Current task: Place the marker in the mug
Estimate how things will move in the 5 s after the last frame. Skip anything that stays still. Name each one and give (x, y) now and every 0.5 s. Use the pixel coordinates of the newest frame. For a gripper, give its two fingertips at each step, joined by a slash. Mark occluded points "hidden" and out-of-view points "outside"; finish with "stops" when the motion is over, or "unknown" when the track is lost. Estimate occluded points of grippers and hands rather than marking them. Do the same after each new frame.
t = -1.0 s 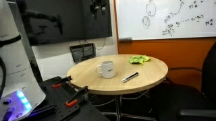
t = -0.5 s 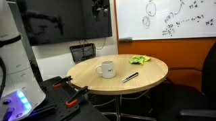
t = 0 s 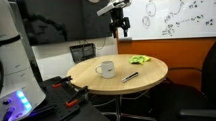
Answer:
white marker with black cap: (130, 77) (130, 77) (130, 77) (130, 77) (130, 77) (130, 69) (126, 56) (118, 51) (116, 51) (112, 49) (109, 49)
gripper: (126, 37)/(116, 38) (133, 57)/(123, 55) (140, 69)/(129, 66) (140, 73)/(131, 70) (138, 76)/(134, 75) (136, 69)/(133, 69) (129, 53)/(125, 52) (120, 48)/(117, 48) (117, 48)/(114, 47) (111, 44)/(109, 44) (107, 44)/(105, 44)

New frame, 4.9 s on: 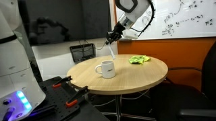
white marker with black cap: (111, 50) (103, 46) (102, 44) (104, 48) (103, 48) (103, 47) (104, 49) (107, 55) (109, 60) (110, 62) (111, 65)
gripper: (109, 44)/(107, 44) (101, 40)/(99, 40) (100, 39)/(99, 39) (101, 44)/(101, 44) (99, 43)/(100, 43) (101, 40)/(101, 40) (101, 42)/(102, 43) (105, 48)/(105, 49) (106, 52)/(107, 53) (108, 54)/(108, 55) (109, 51)/(110, 52)

